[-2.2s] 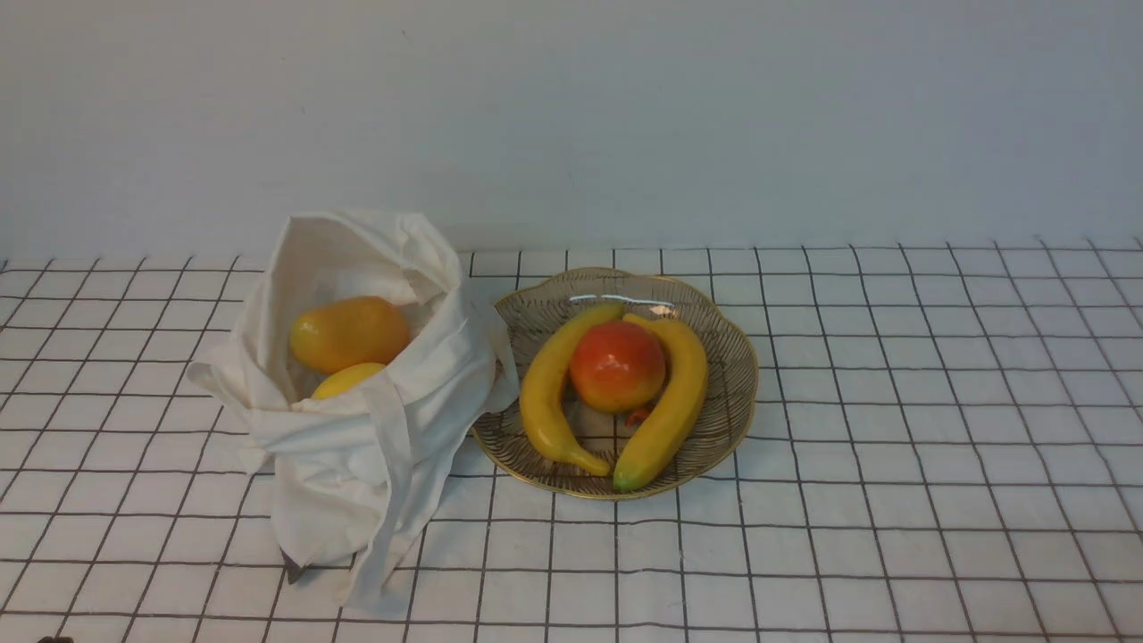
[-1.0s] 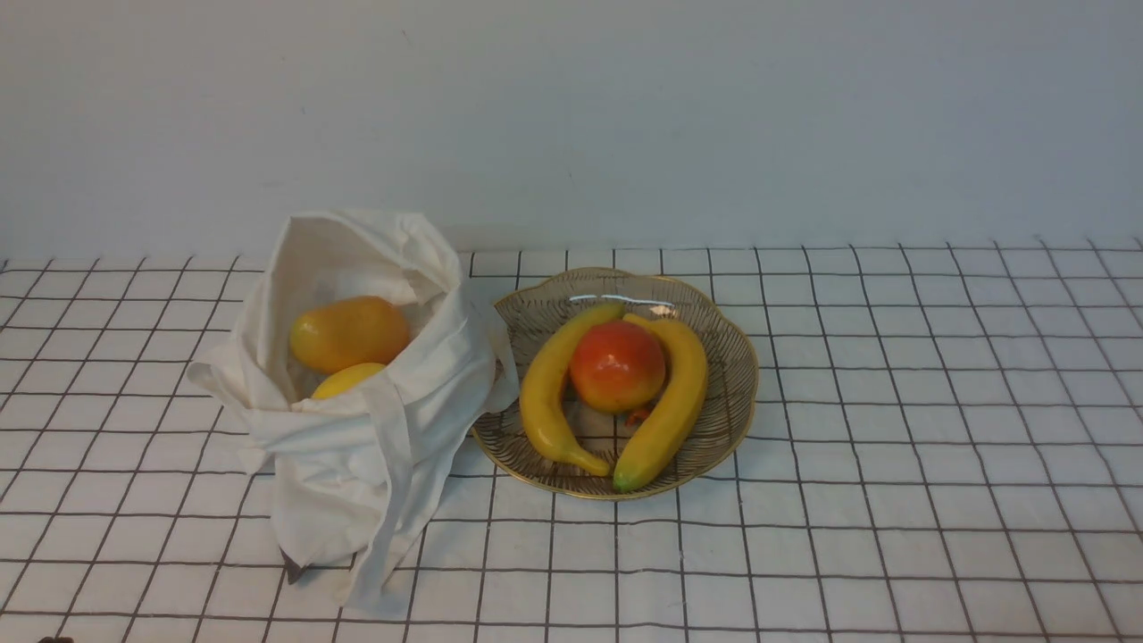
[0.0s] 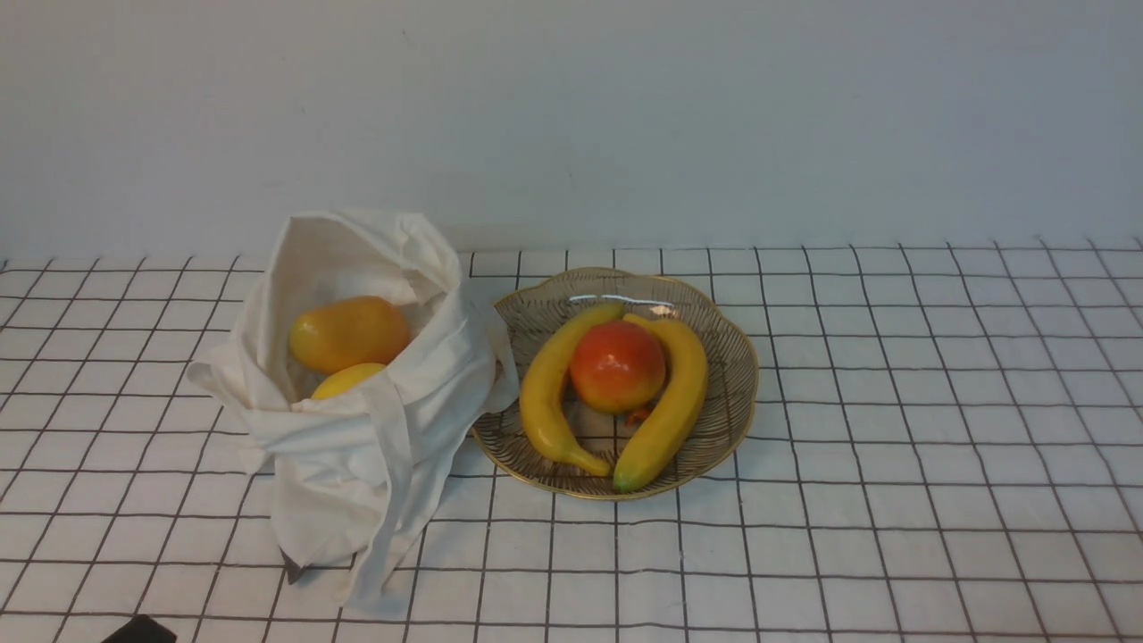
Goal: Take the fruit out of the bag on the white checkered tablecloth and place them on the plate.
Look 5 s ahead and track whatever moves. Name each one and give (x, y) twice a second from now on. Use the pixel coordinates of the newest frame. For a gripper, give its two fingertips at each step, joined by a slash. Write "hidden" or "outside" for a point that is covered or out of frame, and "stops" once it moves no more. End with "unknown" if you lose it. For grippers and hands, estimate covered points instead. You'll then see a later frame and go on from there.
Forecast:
yellow lemon: (354, 397) (354, 397) (354, 397) (354, 397) (354, 397) (354, 397) (357, 397) (360, 397) (356, 386) (338, 305) (411, 223)
orange mango: (350, 334) (350, 334) (350, 334) (350, 334) (350, 334) (351, 334) (355, 333) (358, 333) (360, 333) (362, 344) (368, 363)
robot's left gripper: (149, 641)/(149, 641) (149, 591)/(149, 591) (216, 580)/(216, 580) (274, 356)/(297, 354) (316, 370)/(372, 372) (303, 399)/(370, 408) (313, 392)/(390, 400) (331, 392)/(391, 395) (333, 401)/(395, 403) (305, 271)/(371, 277) (342, 161)/(414, 152)

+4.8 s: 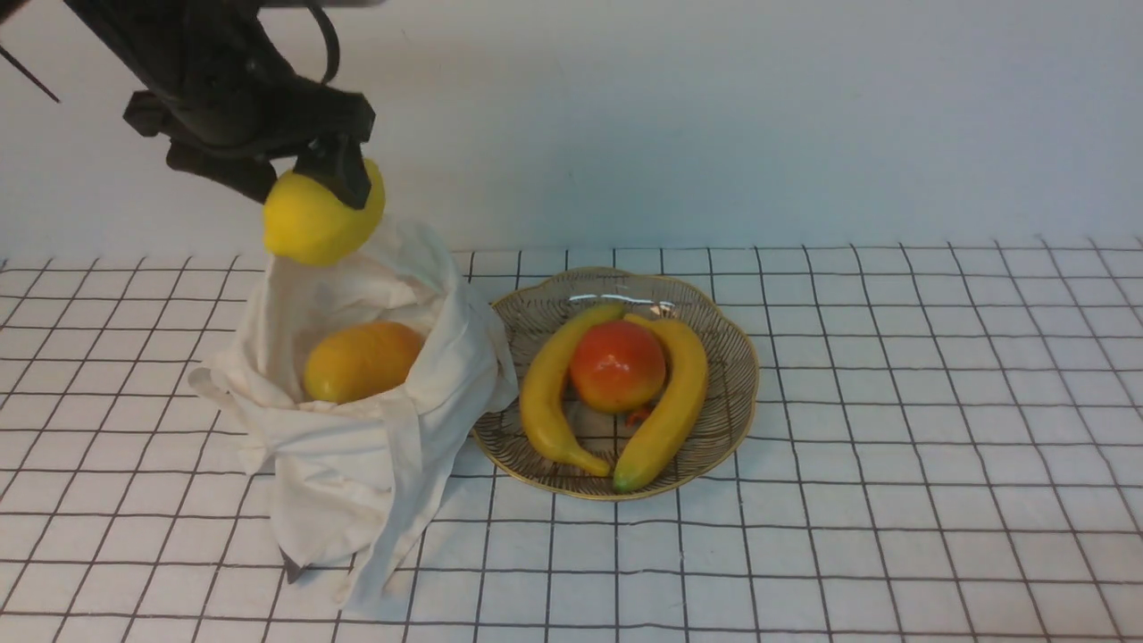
yellow lemon: (323, 211) (543, 241) (609, 298) (616, 294) stops
robot's left gripper: (281, 195)/(354, 200) (502, 226)/(571, 225) (580, 277)/(642, 293) (585, 259)/(662, 277) (528, 235)/(557, 247) (422, 166)/(422, 166) (276, 408)/(276, 408) (312, 586)/(312, 586) (312, 641)/(312, 641) (208, 588)/(208, 588) (42, 620)/(42, 620)

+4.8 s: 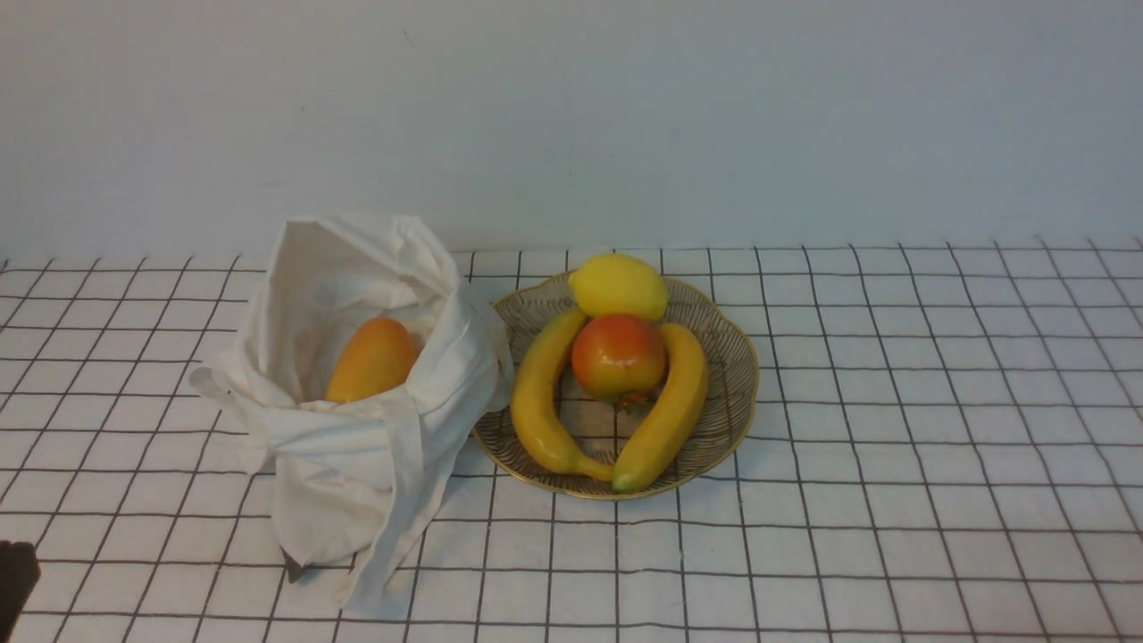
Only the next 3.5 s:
robot's left gripper: (32, 558)/(32, 558) outside stops

